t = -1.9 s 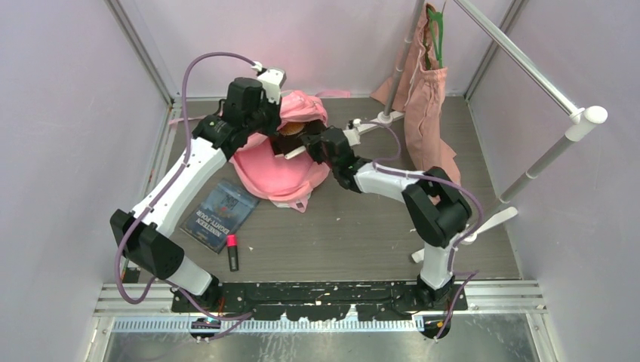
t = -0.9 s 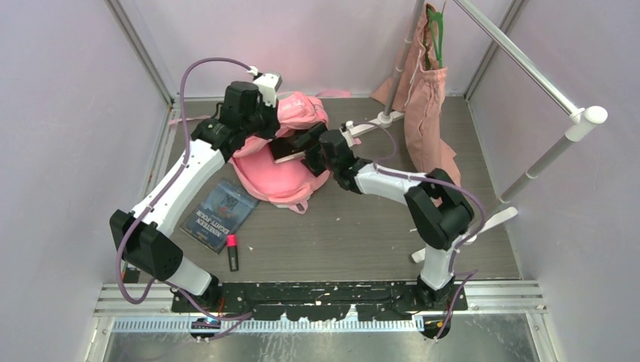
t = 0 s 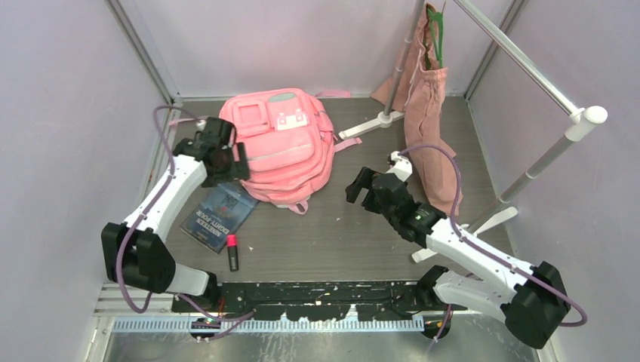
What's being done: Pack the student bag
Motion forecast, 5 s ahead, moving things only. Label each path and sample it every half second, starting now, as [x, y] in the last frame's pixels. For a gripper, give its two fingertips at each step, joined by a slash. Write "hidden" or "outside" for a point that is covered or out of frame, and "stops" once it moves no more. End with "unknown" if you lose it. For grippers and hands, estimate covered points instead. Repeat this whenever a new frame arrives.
blue Nineteen Eighty-Four book: [219, 215] [219, 215] [219, 215] [221, 216] [223, 217] [228, 221] [229, 226] [230, 229] [229, 231] [229, 230] [230, 224]
robot's left gripper: [217, 185]/[244, 178] [210, 208]/[224, 196] [205, 202]/[218, 192] [192, 184]/[211, 174] [204, 181]/[220, 173] [233, 191]/[248, 186] [245, 191]/[259, 186] [191, 224]/[206, 210] [195, 237]/[208, 223] [218, 216]/[230, 204] [211, 199]/[227, 185]
robot's right gripper: [347, 189]/[374, 197] [343, 188]/[369, 195] [344, 188]/[370, 196] [299, 192]/[325, 188] [277, 218]/[280, 216] [304, 200]/[307, 199] [277, 211]/[289, 207] [254, 216]/[272, 209] [252, 218]/[260, 215] [268, 224]/[268, 223] [278, 226]/[282, 224]

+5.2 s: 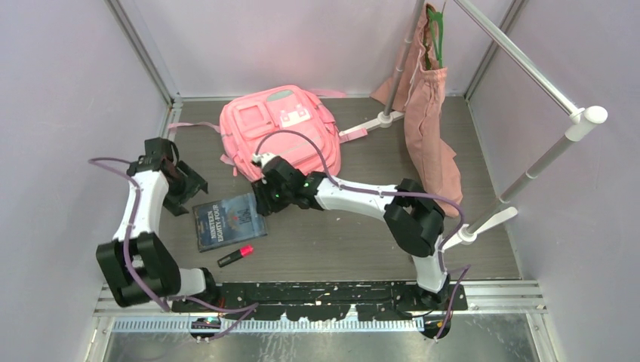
blue Nineteen Eighty-Four book: [230, 222] [230, 218] [231, 214] [231, 205] [231, 205] [230, 205] [229, 205] [230, 205] [230, 205] [230, 207] [230, 211]
robot's left gripper: [188, 211]/[205, 193] [198, 254]/[213, 233] [212, 247]/[223, 227] [206, 225]/[218, 206] [202, 224]/[214, 203] [203, 225]/[216, 205] [203, 221]/[216, 201] [216, 179]/[230, 161] [236, 176]/[244, 163] [246, 184]/[248, 181] [246, 190]/[248, 186]
robot's right gripper: [258, 212]/[268, 206] [238, 211]/[254, 201] [243, 214]/[259, 203] [235, 204]/[254, 191] [237, 199]/[258, 185] [238, 204]/[259, 192] [242, 212]/[264, 199] [262, 206]/[286, 195] [277, 208]/[302, 198] [276, 208]/[301, 198] [271, 212]/[296, 204]

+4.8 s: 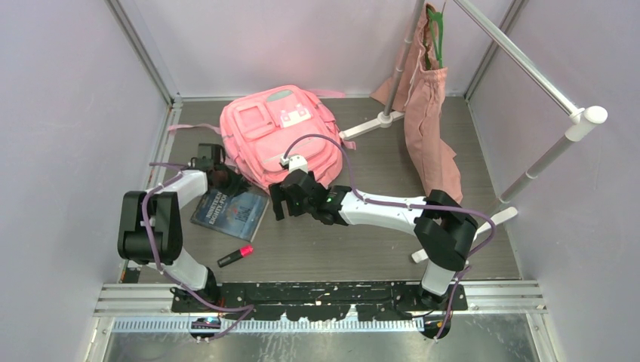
blue Nineteen Eighty-Four book: [230, 210] [229, 211] [228, 212] [227, 212] [230, 211] [245, 207] [276, 207] [308, 215] [327, 218] [324, 213] [323, 209]
robot's left gripper: [247, 189]/[249, 186] [228, 181]/[235, 171] [211, 231]/[218, 220] [214, 234]/[221, 224] [215, 231]/[222, 221] [205, 206]/[216, 190] [216, 206]/[231, 187] [257, 211]/[274, 200] [263, 243]/[281, 222] [283, 253]/[296, 228] [297, 232]/[303, 206]
robot's right gripper: [275, 209]/[300, 199] [262, 218]/[287, 214] [250, 202]/[270, 202] [256, 204]/[259, 204] [251, 198]/[253, 198] [249, 193]/[251, 193] [286, 189]/[288, 189] [339, 211]/[342, 211] [337, 201]/[339, 202] [328, 190]/[330, 192] [324, 185]/[326, 187]

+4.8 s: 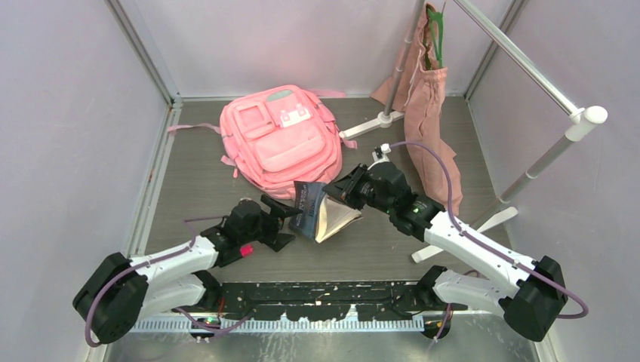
blue Nineteen Eighty-Four book: [323, 211] [322, 207] [322, 210] [321, 221] [324, 222] [330, 214] [312, 195] [304, 184] [297, 175] [297, 171] [297, 168]
robot's left gripper: [294, 235]/[300, 210] [300, 228]/[302, 206] [291, 216]/[292, 214] [296, 204]/[296, 202] [303, 200]/[304, 198] [313, 188]/[315, 187] [294, 168]/[295, 167] [299, 155]/[299, 153] [298, 145]/[298, 144] [295, 137]/[295, 136] [288, 131]/[288, 130]
robot's right gripper: [326, 187]/[327, 189] [320, 181]/[322, 183] [324, 184]/[326, 186] [341, 190]/[360, 203] [345, 196]/[370, 204] [335, 199]/[359, 200] [330, 188]/[337, 197] [317, 177]/[314, 187] [307, 178]/[302, 183] [304, 174]/[293, 173] [305, 173]/[298, 172]

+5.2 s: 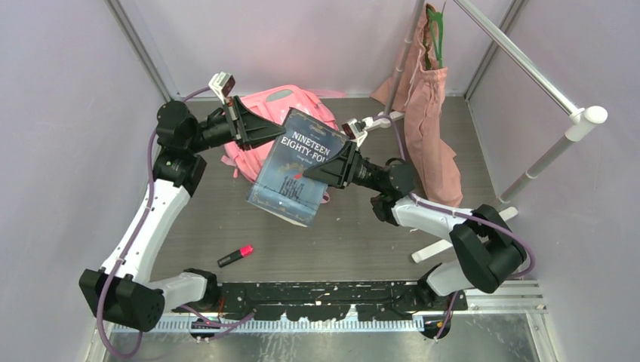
blue Nineteen Eighty-Four book: [297, 167] [295, 177] [310, 204] [333, 240] [327, 240] [322, 237] [324, 230] [329, 219] [335, 209] [340, 199] [353, 196]
robot's left gripper: [285, 129]/[285, 128] [272, 139]/[279, 132] [257, 163]/[270, 173] [282, 175]/[288, 185] [302, 193]/[302, 200] [305, 207]/[305, 208] [278, 171]/[279, 171] [260, 130]/[259, 128] [260, 130]/[259, 128] [263, 139]/[263, 136] [274, 157]/[301, 163]
robot's right gripper: [303, 173]/[298, 173] [298, 180]/[296, 181] [315, 205]/[317, 202] [337, 243]/[339, 239] [332, 243]/[333, 239] [327, 239]/[328, 235] [330, 203]/[346, 187] [329, 166]/[338, 176] [325, 135]/[323, 143] [312, 149]/[313, 151] [357, 193]/[361, 195]

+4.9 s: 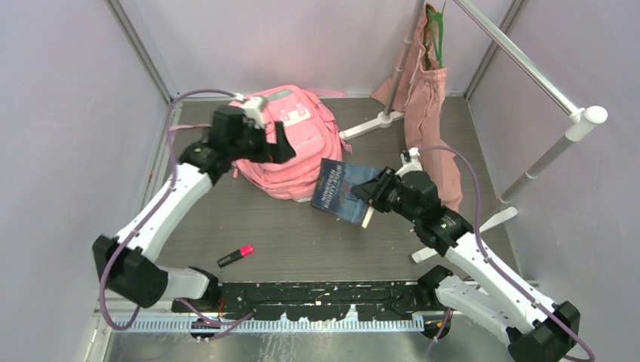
pink backpack: [281, 142] [281, 142] [281, 142] [281, 142] [281, 142] [281, 143] [282, 145] [283, 147] [283, 149] [282, 152] [283, 156]
blue Nineteen Eighty-Four book: [344, 191] [371, 206] [380, 210] [381, 211] [380, 211] [377, 211] [372, 211] [368, 211] [347, 201] [314, 177] [308, 157]
robot's left gripper: [269, 151]/[295, 153] [291, 168]/[309, 179] [292, 168]/[313, 181] [301, 171]/[312, 178] [303, 168]/[304, 169] [313, 164]/[325, 170] [318, 172]/[320, 173] [309, 152]/[310, 152] [292, 129]/[293, 129] [293, 119]/[294, 119] [294, 119]/[295, 119]
robot's right gripper: [352, 189]/[356, 191] [381, 207]/[386, 210] [382, 208]/[387, 211] [381, 208]/[386, 211] [380, 208]/[385, 211] [380, 207]/[385, 210] [381, 208]/[386, 211] [380, 208]/[385, 211] [355, 202]/[359, 204] [317, 171]/[319, 174] [317, 155]/[319, 159]

